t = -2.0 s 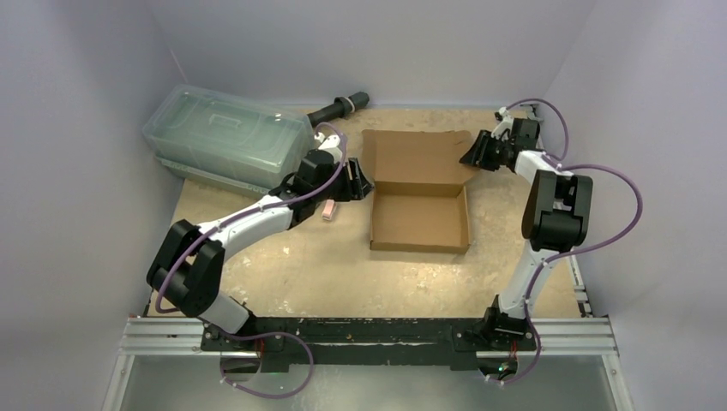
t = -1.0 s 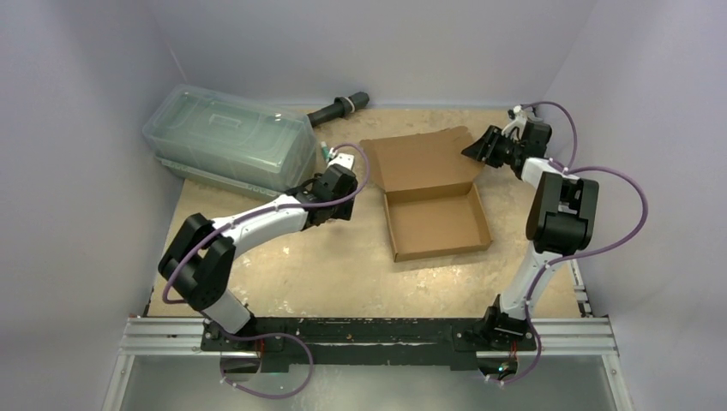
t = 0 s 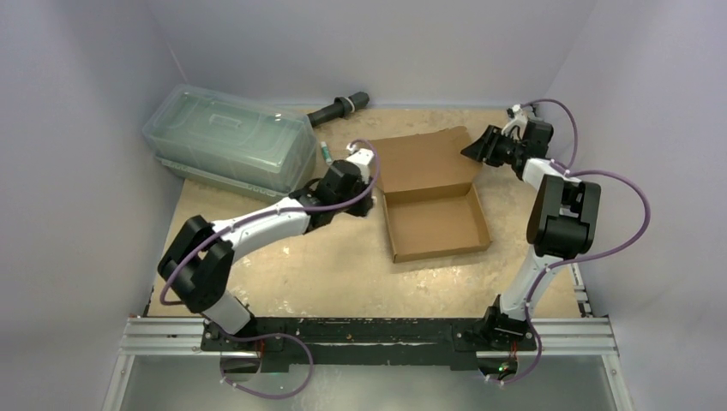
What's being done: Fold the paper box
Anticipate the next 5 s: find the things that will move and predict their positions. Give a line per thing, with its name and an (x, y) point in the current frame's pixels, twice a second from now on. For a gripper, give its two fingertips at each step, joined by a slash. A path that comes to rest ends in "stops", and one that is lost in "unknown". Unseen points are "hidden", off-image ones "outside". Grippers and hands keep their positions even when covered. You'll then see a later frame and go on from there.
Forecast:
black and pink highlighter: hidden (332, 175) (332, 175) hidden hidden (346, 189) (368, 200) (380, 208) (393, 216) (401, 221) (401, 221)
green and white glue stick: hidden (318, 200) (317, 201) (316, 203) (316, 203) (316, 208) (318, 223) (325, 239) (332, 255) (335, 264) (344, 245)
robot's left gripper: (366, 202)/(371, 204) (420, 217)/(427, 220) (373, 190)/(392, 200) (329, 178)/(345, 185) (329, 170)/(338, 173) (338, 188)/(343, 190) (387, 198)/(391, 200) (390, 195)/(408, 206) (339, 230)/(354, 246) (334, 252)/(340, 263) (341, 244)/(343, 246)

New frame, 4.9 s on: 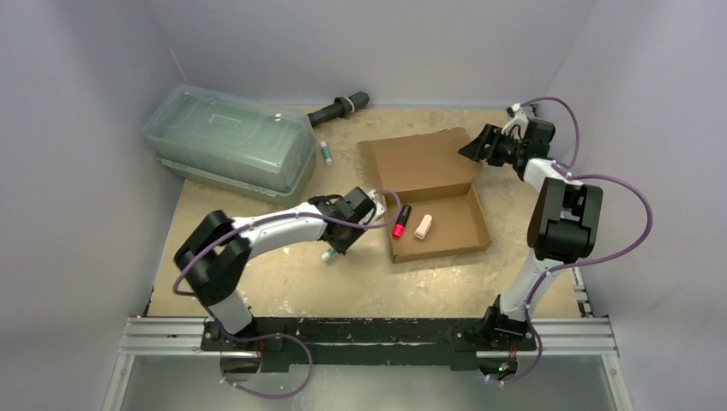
green and white glue stick: (333, 251) (418, 205) (428, 210) stops
green and white glue stick: (326, 152) (326, 152) hidden hidden (329, 153) (338, 162) (355, 178) (370, 191) (383, 204) (395, 215) (395, 215)
robot's left gripper: (340, 245)/(342, 247) (421, 194)/(426, 197) (377, 177)/(397, 185) (333, 143)/(346, 143) (320, 148)/(332, 146) (332, 161)/(336, 160) (354, 161)/(358, 162) (409, 195)/(412, 197) (396, 196)/(411, 201) (358, 179)/(376, 179) (350, 173)/(374, 172)

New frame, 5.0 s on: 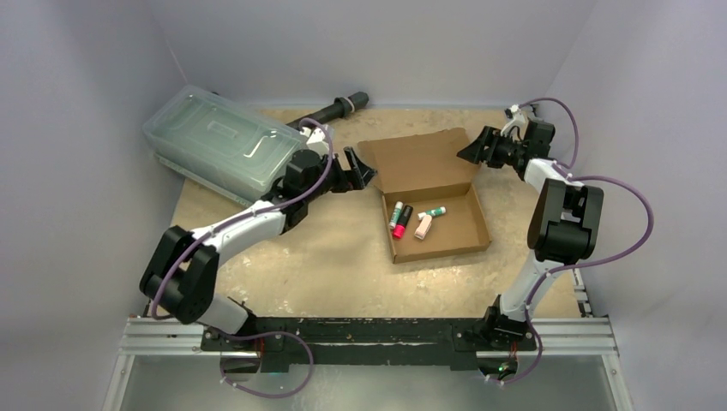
pale pink eraser: (424, 227) (424, 227) (413, 225) (391, 236) (382, 242) (379, 243) (379, 241) (385, 226) (402, 197) stops
black and pink highlighter: (402, 221) (402, 221) (395, 220) (376, 227) (370, 231) (368, 232) (369, 231) (376, 220) (393, 193) stops
green and white glue stick: (432, 212) (432, 212) (425, 212) (406, 219) (399, 234) (398, 237) (398, 236) (405, 222) (427, 187) (427, 186) (423, 194)
green and white glue stick: (395, 215) (395, 215) (388, 211) (372, 219) (367, 221) (366, 221) (367, 221) (374, 212) (391, 184) stops
robot's left gripper: (350, 173)/(374, 171) (364, 166)/(379, 162) (373, 163)/(373, 163) (363, 163)/(364, 163) (367, 165)/(367, 165) (369, 164)/(369, 164) (368, 164)/(369, 164) (356, 155)/(374, 163) (333, 203)/(348, 204) (349, 173)/(364, 179) (363, 144)/(376, 153)
robot's right gripper: (459, 154)/(474, 157) (459, 154)/(474, 157) (458, 154)/(473, 157) (467, 152)/(483, 156) (474, 127)/(491, 120) (442, 140)/(455, 126) (446, 143)/(448, 140) (454, 138)/(454, 138) (437, 152)/(437, 151) stops

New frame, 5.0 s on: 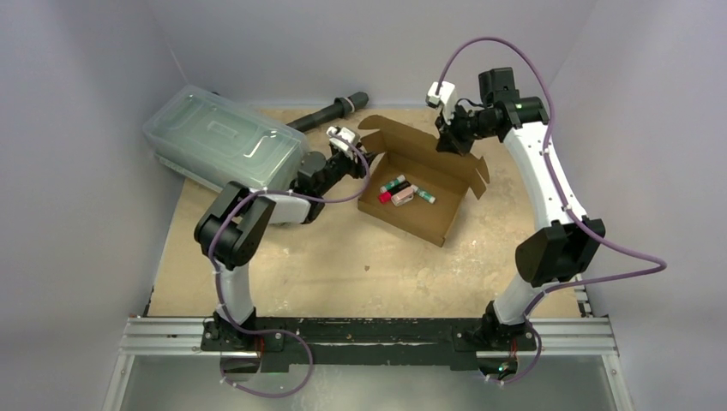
brown cardboard box: (421, 179) (420, 179) (420, 178) (420, 182) (420, 184) (420, 183) (418, 179) (418, 180) (418, 181) (417, 187) (417, 193)
pale pink eraser: (403, 195) (399, 201) (396, 204) stops
black and pink highlighter: (394, 192) (390, 198) (387, 202) stops
green and white glue stick: (423, 194) (418, 201) (416, 203) (417, 207) (418, 209) (418, 208) (420, 206) (420, 207) (420, 207) (419, 204) (418, 199)
green and white glue stick: (392, 184) (387, 188) (384, 194) stops
robot's left gripper: (364, 144)/(376, 152) (373, 152)/(373, 153) (369, 153)/(369, 154) (366, 160)/(366, 161) (365, 162)/(366, 163) (366, 163)/(366, 163) (369, 164)/(370, 164) (373, 164)/(374, 164) (376, 167)/(376, 167) (374, 183)/(374, 183) (369, 200)/(369, 200)
robot's right gripper: (438, 148)/(438, 147) (438, 144)/(438, 143) (430, 147)/(439, 134) (468, 139)/(496, 119) (480, 176)/(508, 162) (483, 165)/(485, 164) (476, 161)/(477, 160) (476, 161)/(477, 161) (470, 163)/(473, 162) (466, 176)/(469, 176) (462, 197)/(465, 196)

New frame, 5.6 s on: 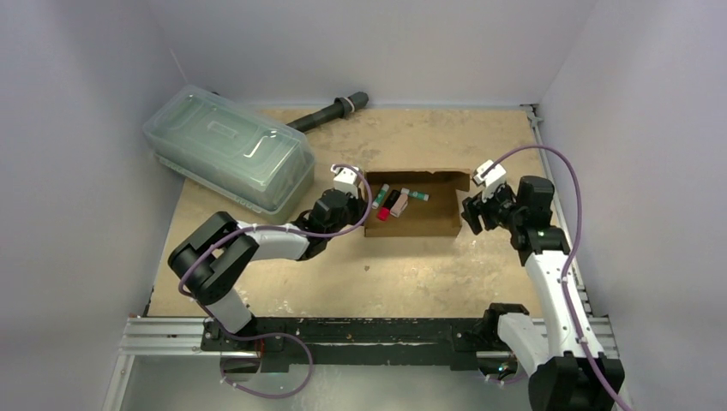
robot's left gripper: (367, 203)/(368, 204) (361, 222)/(364, 223) (355, 198)/(363, 202) (378, 219)/(382, 221) (353, 207)/(369, 212) (344, 226)/(362, 227) (347, 216)/(365, 215) (353, 218)/(370, 211) (361, 219)/(376, 209) (373, 218)/(380, 210) (365, 196)/(377, 193)
robot's right gripper: (463, 213)/(483, 198) (490, 222)/(508, 201) (448, 195)/(451, 191) (444, 220)/(445, 219) (442, 205)/(460, 189) (446, 209)/(464, 212) (450, 209)/(455, 214) (453, 211)/(455, 216) (456, 212)/(457, 218) (458, 212)/(458, 218) (469, 191)/(479, 190)

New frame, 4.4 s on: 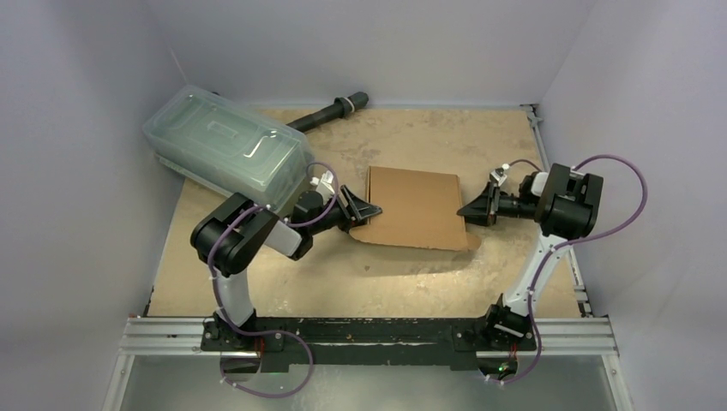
brown cardboard box: (413, 210) (409, 201) (383, 146) (413, 170) (418, 209) (404, 229) (403, 237) stops
robot's left gripper: (373, 217)/(380, 210) (367, 203)/(378, 199) (352, 138)/(371, 143) (393, 157)/(405, 177) (418, 216)/(419, 232) (408, 250)/(406, 258) (423, 261)/(427, 289) (398, 268)/(414, 302) (337, 268)/(361, 270) (341, 264)/(358, 255) (349, 248)/(363, 233)
robot's right gripper: (458, 212)/(458, 218) (466, 197)/(474, 198) (474, 183)/(488, 179) (474, 183)/(488, 181) (490, 178)/(506, 176) (489, 179)/(506, 177) (489, 180)/(505, 177) (461, 190)/(476, 182) (406, 221)/(407, 217) (405, 233)/(406, 231) (404, 233)/(406, 231)

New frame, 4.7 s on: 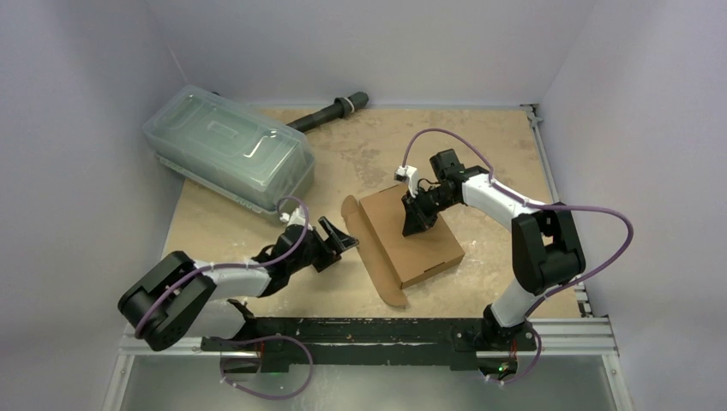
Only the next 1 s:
robot's left gripper: (340, 254)/(356, 241) (353, 246)/(367, 232) (325, 224)/(342, 220)

